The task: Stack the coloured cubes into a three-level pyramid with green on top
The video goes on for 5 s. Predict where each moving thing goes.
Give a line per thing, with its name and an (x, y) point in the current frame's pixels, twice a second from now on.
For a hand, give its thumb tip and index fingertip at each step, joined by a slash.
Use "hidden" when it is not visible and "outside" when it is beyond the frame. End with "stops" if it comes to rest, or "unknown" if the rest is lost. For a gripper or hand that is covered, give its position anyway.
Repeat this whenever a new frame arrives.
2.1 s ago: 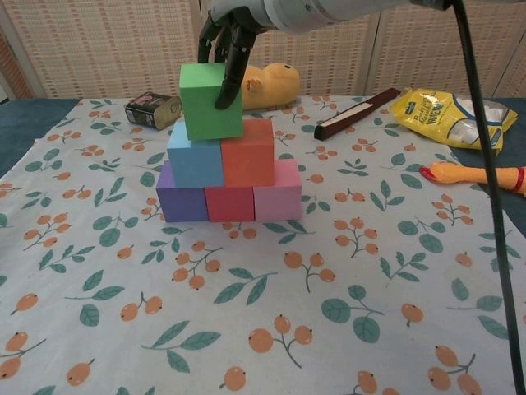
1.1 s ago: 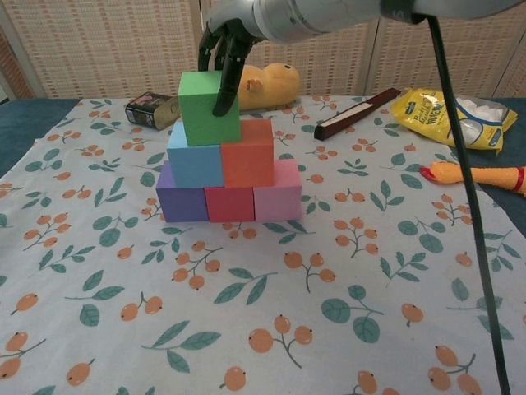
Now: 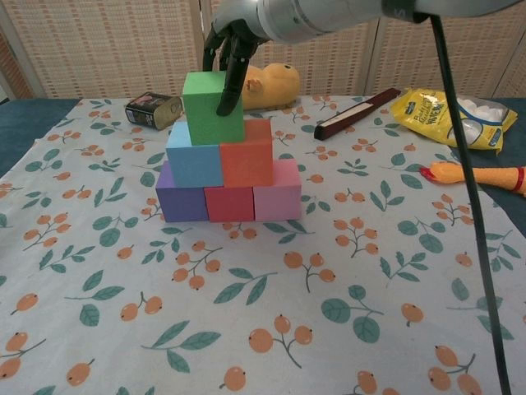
left robot hand: outside outside outside outside outside outside (0, 184)/(19, 119) (0, 190)/(19, 124) (0, 194)/(14, 127) stops
right robot hand: (219, 114)/(207, 77) (219, 114)/(205, 76) (219, 115)/(205, 77) (222, 116)/(200, 59) (223, 104)/(200, 45) (249, 88)/(224, 26) (253, 97)/(228, 34) (230, 110)/(206, 47) (220, 118)/(199, 64) (222, 117)/(205, 70) (225, 118)/(211, 72)

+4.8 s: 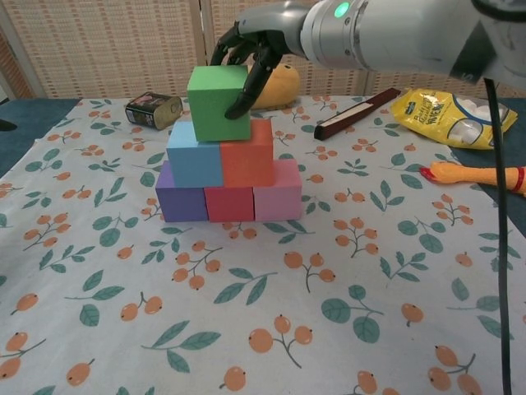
left robot hand: (0, 194)/(16, 127) (0, 197)/(14, 129) (0, 199)/(16, 131) (0, 206)/(24, 137) (18, 221)/(54, 149) (61, 225)/(98, 171) (97, 215)/(129, 190) (115, 217)/(146, 189) (126, 219)/(155, 193) (133, 219)/(159, 191) (132, 218)/(159, 189)
right robot hand: (227, 116)/(212, 70) (223, 120)/(210, 74) (223, 123)/(206, 64) (226, 120)/(207, 52) (274, 109)/(253, 45) (345, 119)/(321, 77) (347, 147)/(323, 129) (328, 161)/(307, 145) (315, 172)/(295, 156) stops

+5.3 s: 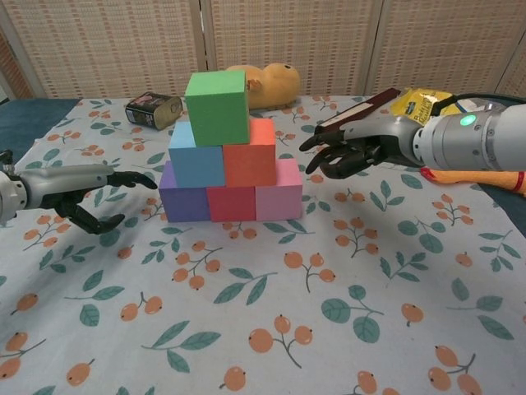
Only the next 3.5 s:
left robot hand: (124, 216)/(157, 188) (100, 191)/(136, 160) (122, 183)/(160, 152) (133, 186)/(169, 155) (140, 187)/(171, 158) (141, 187)/(171, 157) (104, 181)/(142, 148) outside
right robot hand: (321, 167)/(300, 149) (334, 109)/(310, 93) (305, 123)/(283, 107) (291, 127)/(270, 112) (287, 130)/(266, 115) (287, 132)/(266, 117) (320, 105)/(297, 89) (506, 58)/(479, 32)

